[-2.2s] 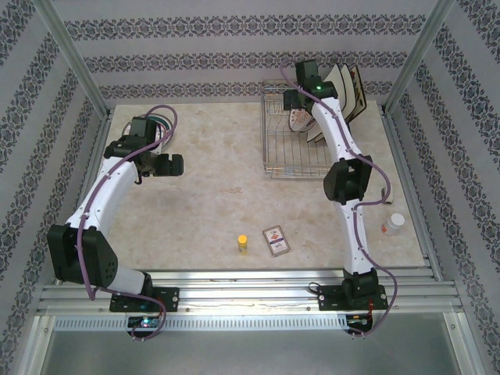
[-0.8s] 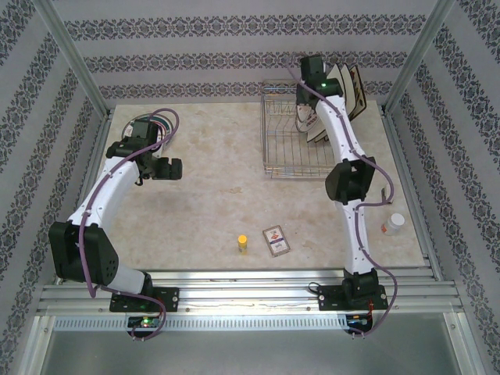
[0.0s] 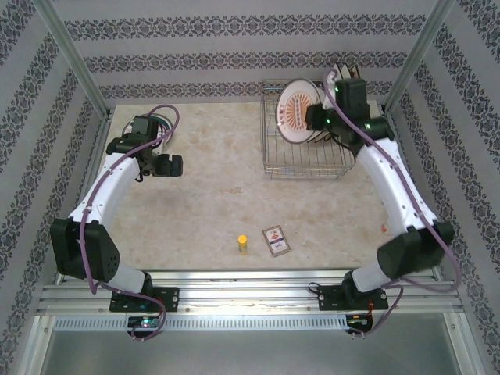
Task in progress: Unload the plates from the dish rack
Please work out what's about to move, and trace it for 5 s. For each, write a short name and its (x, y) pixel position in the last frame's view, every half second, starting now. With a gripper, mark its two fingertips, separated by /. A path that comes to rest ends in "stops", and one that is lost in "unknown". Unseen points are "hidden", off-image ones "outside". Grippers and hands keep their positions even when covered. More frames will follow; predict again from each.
round plate with orange sunburst: (298, 111) (273, 151) (261, 148) (244, 145) (236, 141) (226, 134) (198, 130) (166, 128) (141, 127) (144, 130) (146, 134)
robot's left gripper: (147, 169)/(176, 170) (148, 168)/(177, 168) (180, 150)/(203, 148) (212, 150)/(222, 145) (219, 148)/(219, 148) (213, 145)/(213, 145) (151, 139)/(151, 138) (134, 141)/(134, 140) (133, 138)/(133, 137) (136, 141)/(136, 141) (134, 147)/(140, 137)
robot's right gripper: (310, 113)/(312, 113) (285, 154)/(286, 155) (275, 156)/(276, 156) (253, 147)/(253, 147) (248, 144)/(249, 144) (250, 134)/(267, 140) (305, 140)/(334, 141) (312, 152)/(342, 151) stops

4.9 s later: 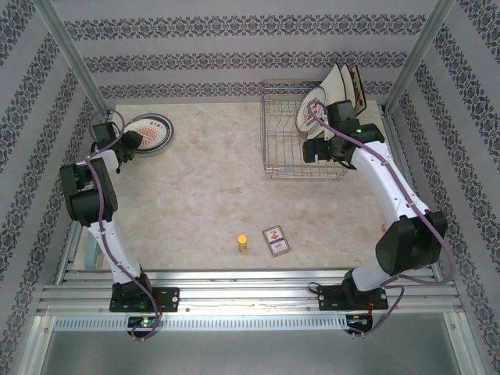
round plate with red characters: (311, 109) (311, 109) (311, 109) (311, 109) (311, 109) (310, 109) (310, 103) (310, 95) (299, 109) (259, 153) (243, 159)
robot's left gripper: (134, 147)/(139, 138) (128, 146)/(145, 132) (131, 149)/(155, 139) (149, 170)/(177, 169) (146, 172)/(175, 172) (147, 173)/(175, 174) (145, 173)/(174, 174) (147, 175)/(175, 176) (148, 175)/(176, 176) (151, 173)/(179, 173) (176, 165)/(199, 161)
robot's right gripper: (311, 154)/(340, 152) (310, 154)/(339, 152) (307, 133)/(336, 131) (298, 107)/(326, 104) (303, 101)/(330, 99) (305, 106)/(322, 106) (314, 103)/(315, 103) (323, 92)/(324, 92) (319, 107)/(320, 107) (273, 154)/(274, 154) (259, 157)/(260, 158)

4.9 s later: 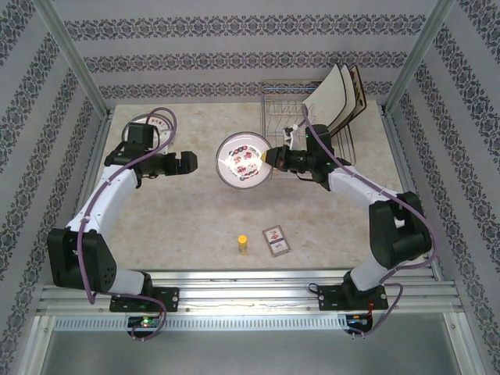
round plate with red characters: (245, 160) (235, 155) (225, 150) (217, 146) (206, 141) (155, 134) (144, 130) (141, 128) (142, 128) (144, 130) (146, 133)
robot's left gripper: (170, 166)/(194, 164) (194, 163)/(208, 157) (201, 158)/(204, 156) (200, 156)/(200, 156) (190, 153)/(190, 152) (146, 148)/(146, 148) (135, 144)/(135, 144) (134, 141)/(134, 141) (134, 141)/(134, 140) (134, 141)/(135, 138) (134, 146)/(140, 138)
robot's right gripper: (262, 158)/(262, 158) (245, 149)/(246, 149) (236, 144)/(237, 144) (234, 143)/(236, 144) (239, 140)/(257, 147) (295, 143)/(324, 144) (312, 166)/(342, 166) (311, 170)/(341, 170) (308, 166)/(339, 166) stops

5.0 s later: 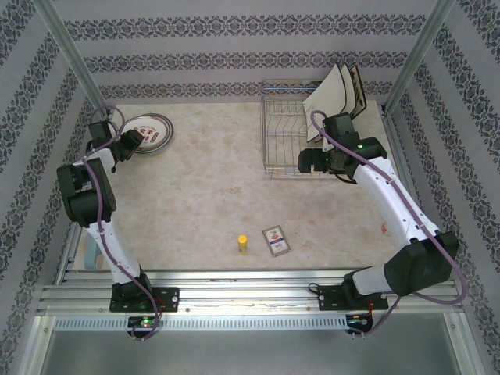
square white plate with dark rim: (324, 103) (324, 103) (324, 103) (324, 103) (324, 103) (323, 103) (321, 102) (319, 101) (318, 101) (322, 92) (313, 94)
robot's left gripper: (134, 146)/(140, 138) (129, 160)/(143, 148) (140, 146)/(167, 142) (142, 168)/(170, 166) (141, 169)/(169, 168) (140, 169)/(169, 167) (141, 168)/(169, 167) (140, 168)/(169, 167) (140, 168)/(169, 167) (140, 171)/(169, 170) (141, 173)/(169, 172)
robot's right gripper: (306, 164)/(335, 165) (308, 163)/(338, 164) (319, 122)/(350, 124) (326, 92)/(354, 93) (323, 98)/(348, 98) (325, 98)/(342, 98) (329, 96)/(338, 97) (330, 96)/(332, 96) (329, 96)/(331, 96) (335, 93)/(338, 94) (338, 74)/(341, 74)

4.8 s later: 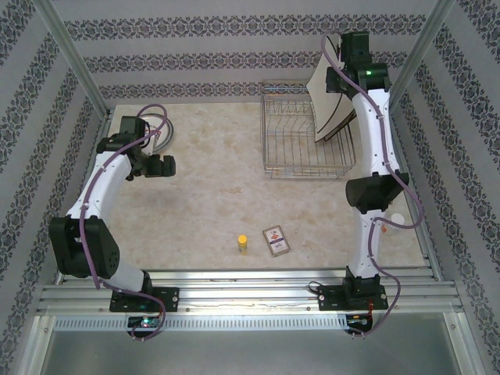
square white plate with dark rim: (325, 86) (296, 107) (267, 129) (244, 142) (232, 144) (220, 145) (218, 142) (216, 139) (216, 138) (217, 138) (205, 134)
robot's left gripper: (141, 172)/(169, 171) (141, 173)/(170, 172) (141, 171)/(170, 170) (159, 169)/(184, 166) (185, 162)/(200, 155) (195, 157)/(201, 151) (197, 155)/(199, 153) (196, 153)/(197, 152) (196, 150)/(197, 149) (197, 150)/(197, 149) (182, 141)/(182, 141)
robot's right gripper: (339, 81)/(342, 81) (329, 85)/(331, 85) (292, 139)/(293, 140) (275, 149)/(276, 150) (263, 149)/(263, 150) (249, 147)/(249, 148) (245, 144)/(245, 145) (243, 143)/(244, 144) (242, 138)/(244, 142) (242, 131)/(247, 144) (252, 128)/(263, 140)

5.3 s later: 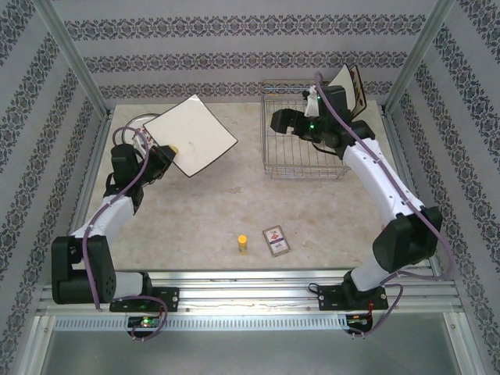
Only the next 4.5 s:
square white plate with dark rim: (191, 135) (192, 140) (200, 143) (200, 148) (206, 145) (204, 144) (205, 146) (205, 147) (205, 145) (205, 142)
robot's left gripper: (175, 150)/(175, 149) (183, 157)/(184, 156) (194, 159)/(195, 158) (198, 166)/(198, 165) (207, 163)/(207, 162) (206, 162)/(206, 161) (207, 164)/(207, 161) (207, 166)/(207, 154) (207, 166)/(208, 146) (205, 161)/(208, 138)
robot's right gripper: (274, 122)/(297, 128) (309, 151)/(340, 149) (312, 153)/(344, 150) (313, 155)/(344, 151) (311, 156)/(342, 152) (311, 156)/(342, 152) stops

